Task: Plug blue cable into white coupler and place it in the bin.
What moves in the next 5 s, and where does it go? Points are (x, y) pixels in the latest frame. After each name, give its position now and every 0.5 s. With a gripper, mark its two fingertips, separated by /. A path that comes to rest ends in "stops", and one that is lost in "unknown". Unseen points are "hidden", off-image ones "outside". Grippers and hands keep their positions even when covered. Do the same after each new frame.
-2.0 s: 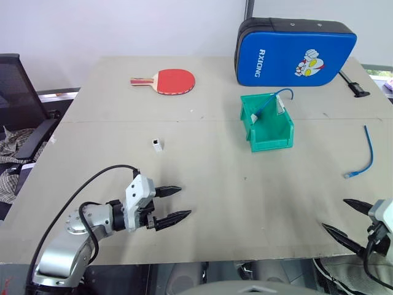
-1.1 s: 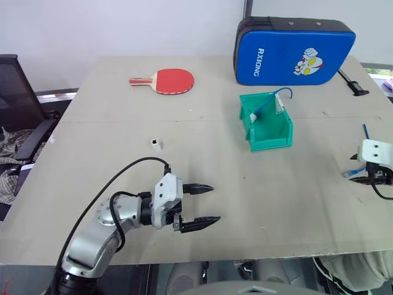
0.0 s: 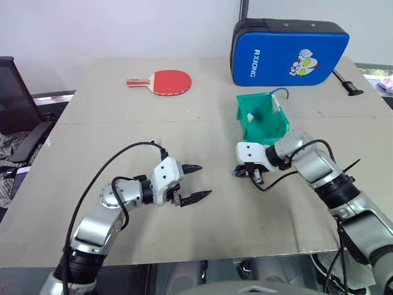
blue cable: (263, 166) (266, 166) (266, 166) (271, 157) (274, 147) (266, 152) (268, 149) (270, 143) (270, 143) (271, 143) (274, 143)
left gripper: (203, 167)/(212, 191) (229, 164)/(237, 185) (240, 170)/(243, 175) (249, 159)/(251, 164) (245, 169)/(246, 171) (245, 162)/(245, 164) (246, 159)/(246, 161) (249, 154)/(249, 156) (250, 154)/(250, 156) (239, 152)/(241, 154) (188, 141)/(199, 148)
right gripper: (235, 171)/(235, 176) (259, 165)/(258, 190) (283, 170)/(270, 196) (263, 170)/(252, 178) (251, 159)/(243, 164) (246, 160)/(243, 164) (247, 157)/(243, 160) (252, 152)/(250, 155) (250, 147)/(249, 151) (249, 148)/(248, 151) (253, 148)/(252, 151)

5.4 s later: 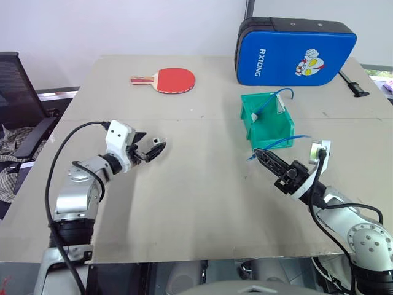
blue cable: (276, 143) (278, 145) (277, 133) (251, 125) (245, 126) (243, 127) (244, 127) (245, 127) (246, 128) (245, 127) (232, 123)
white coupler: (157, 145) (156, 144) (189, 149) (225, 165) (223, 167) stops
left gripper: (147, 133)/(166, 143) (158, 139)/(167, 144) (196, 147)/(200, 153) (231, 163)/(235, 171) (229, 166)/(233, 173) stops
right gripper: (255, 148)/(254, 151) (255, 152)/(254, 154) (250, 144)/(248, 147) (227, 148)/(223, 153) (222, 156)/(220, 161) (223, 155)/(220, 160) (224, 154)/(221, 160) (225, 155)/(223, 160) (226, 155)/(224, 161) (226, 155)/(223, 160) (220, 152)/(219, 158)

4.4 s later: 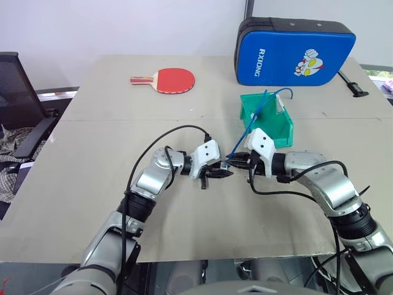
blue cable: (247, 128) (235, 124) (231, 127) (237, 130) (242, 130) (240, 131) (232, 128) (238, 120) (256, 113) (305, 76) (277, 109)
white coupler: (223, 167) (223, 167) (223, 167) (225, 169) (225, 169) (224, 169) (224, 166) (232, 163) (243, 157) (279, 120) (266, 135)
left gripper: (229, 166)/(234, 173) (228, 166)/(233, 173) (229, 166)/(233, 173) (231, 167)/(235, 174) (230, 167)/(234, 175) (229, 167)/(233, 175) (229, 164)/(233, 171) (238, 162)/(242, 168) (239, 156)/(245, 174) (213, 137)/(228, 157) (206, 131)/(223, 151)
right gripper: (227, 155)/(224, 161) (221, 152)/(220, 158) (218, 152)/(217, 158) (222, 155)/(220, 162) (223, 157)/(221, 164) (225, 158)/(222, 166) (239, 151)/(229, 165) (247, 147)/(237, 158) (243, 143)/(239, 148) (282, 104)/(278, 108) (302, 109)/(282, 117)

